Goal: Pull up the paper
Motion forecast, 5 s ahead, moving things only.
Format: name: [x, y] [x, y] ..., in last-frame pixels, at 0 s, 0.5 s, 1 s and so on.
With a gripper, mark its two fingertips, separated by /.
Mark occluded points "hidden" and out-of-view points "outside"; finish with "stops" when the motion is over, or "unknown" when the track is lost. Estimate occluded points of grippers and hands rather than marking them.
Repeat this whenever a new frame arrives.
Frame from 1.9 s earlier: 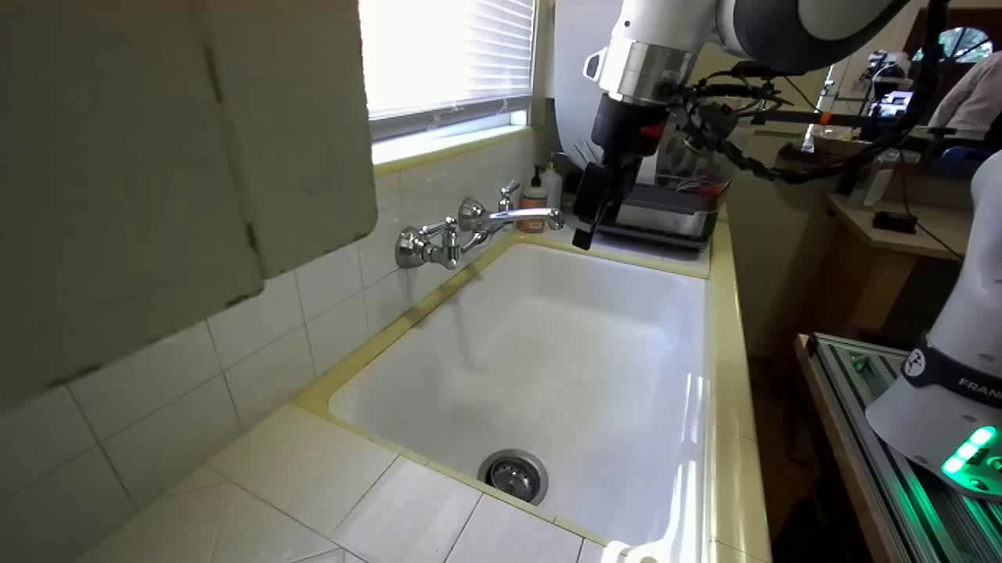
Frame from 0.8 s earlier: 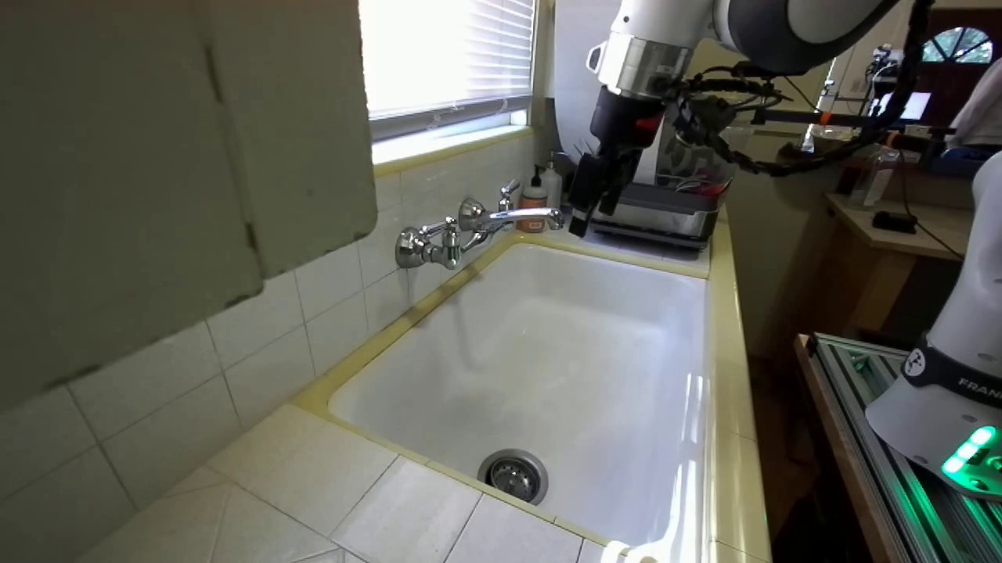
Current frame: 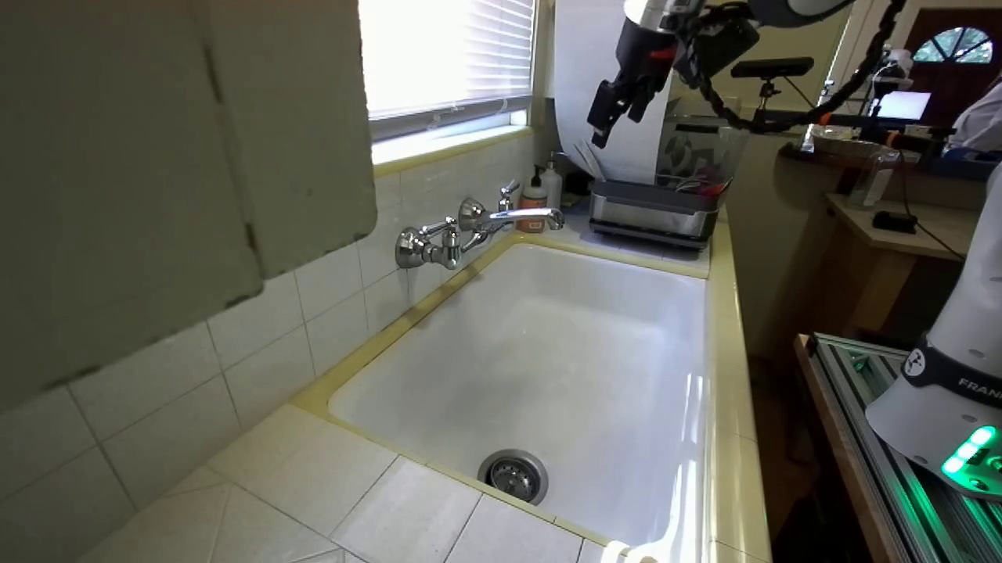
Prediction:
black robot gripper: [598, 147]/[634, 120] [606, 118]/[644, 93] [614, 89]/[653, 65] [622, 63]/[662, 39] outside outside outside outside outside outside outside

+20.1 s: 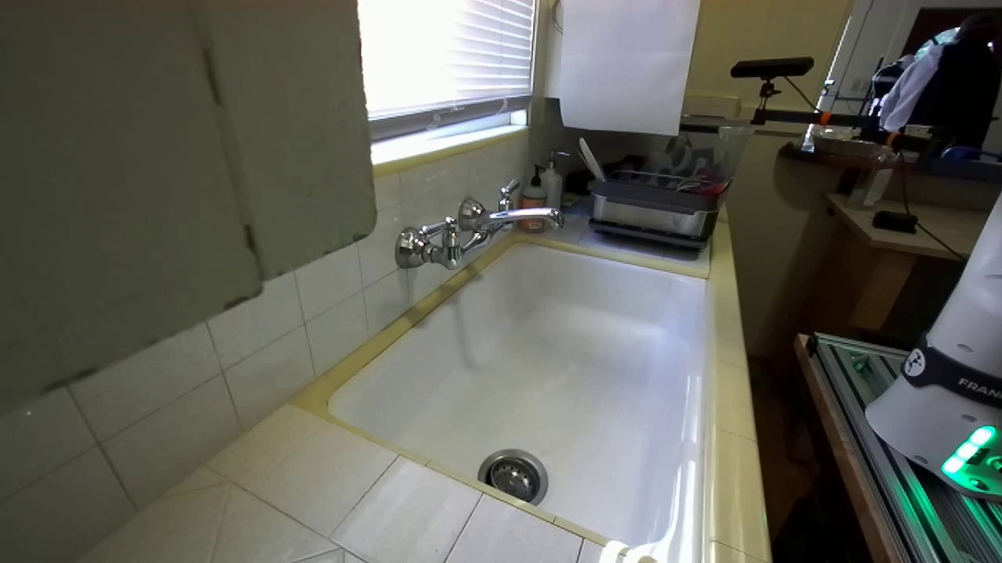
white paper towel: [628, 63] [630, 59] [632, 55] [634, 52] [632, 53] [631, 53] [634, 48] [638, 41] stops

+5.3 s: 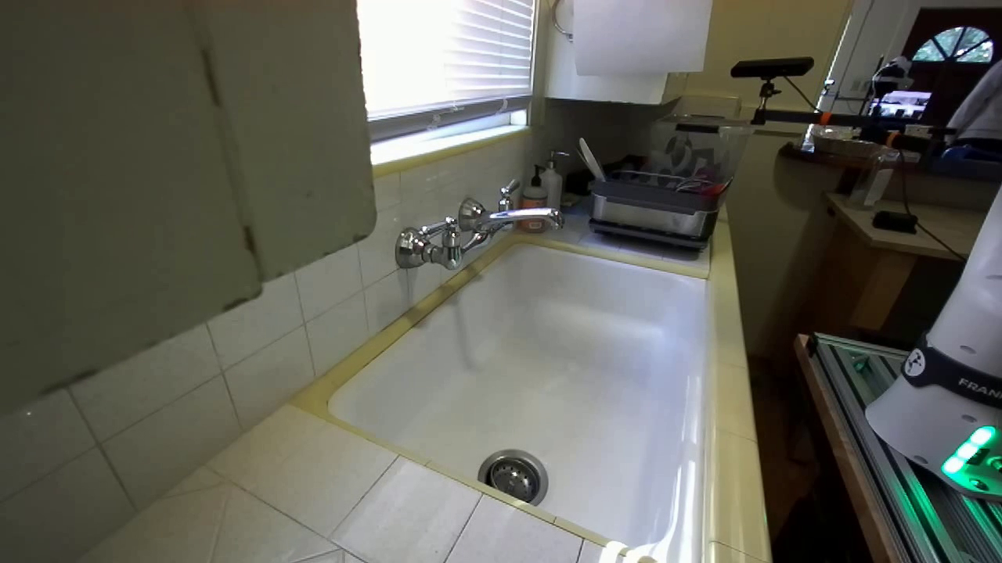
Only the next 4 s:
white paper towel: [640, 36] [642, 34] [644, 29] [645, 23] [645, 18] stops

